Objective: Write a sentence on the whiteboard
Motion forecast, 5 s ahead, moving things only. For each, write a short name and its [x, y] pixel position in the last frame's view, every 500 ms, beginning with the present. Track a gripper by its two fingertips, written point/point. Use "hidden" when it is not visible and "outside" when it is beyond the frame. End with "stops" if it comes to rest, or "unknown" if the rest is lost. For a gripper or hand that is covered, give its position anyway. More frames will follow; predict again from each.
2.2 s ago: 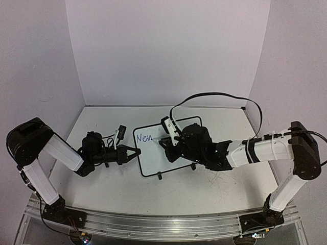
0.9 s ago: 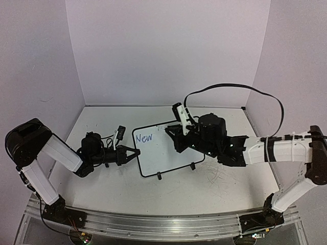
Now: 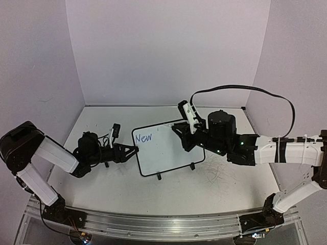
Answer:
white marker with blue tip: [173, 127] [172, 128] [171, 129] [171, 128] [171, 128] [169, 131] [168, 129] [168, 129] [167, 131] [167, 131] [166, 136]
right gripper: [172, 128]/[174, 125] [171, 129]/[173, 126] [169, 130]/[172, 126] [169, 129]/[171, 126] [169, 129]/[171, 126] [166, 132]/[169, 129] [165, 130]/[168, 127] [165, 130]/[167, 127] [164, 132]/[166, 129] [164, 133]/[166, 129] [164, 137]/[166, 134]

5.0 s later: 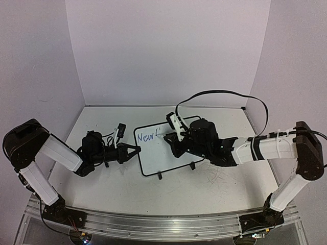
white marker with blue tip: [166, 136] [166, 138] [166, 138] [167, 136] [168, 136] [169, 137] [170, 137] [168, 137] [167, 136] [170, 136] [174, 134]
right gripper: [163, 138]/[166, 135] [163, 139]/[166, 136] [163, 139]/[166, 136] [164, 137]/[167, 134] [165, 138]/[167, 135] [166, 138]/[168, 135] [166, 139]/[169, 136] [165, 138]/[168, 135] [164, 138]/[167, 135] [167, 137]/[170, 134] [172, 136]/[175, 133]

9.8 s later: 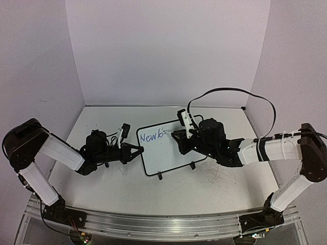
white marker with blue tip: [174, 133] [174, 136] [177, 135] [179, 133] stops
right gripper: [171, 134]/[174, 131] [172, 138]/[174, 134] [174, 137]/[177, 134] [177, 135]/[179, 132] stops

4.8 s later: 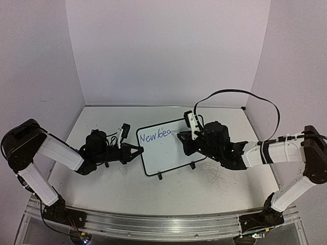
white marker with blue tip: [180, 133] [180, 132] [180, 137] [179, 141] [183, 134] [184, 131] [181, 133] [181, 132] [181, 131] stops
right gripper: [177, 135]/[179, 132] [177, 134]/[179, 131] [177, 139]/[180, 136] [177, 142]/[179, 139] [181, 135]/[184, 132] [183, 133]/[185, 130] [179, 135]/[181, 131] [179, 134]/[182, 131] [179, 133]/[181, 130] stops

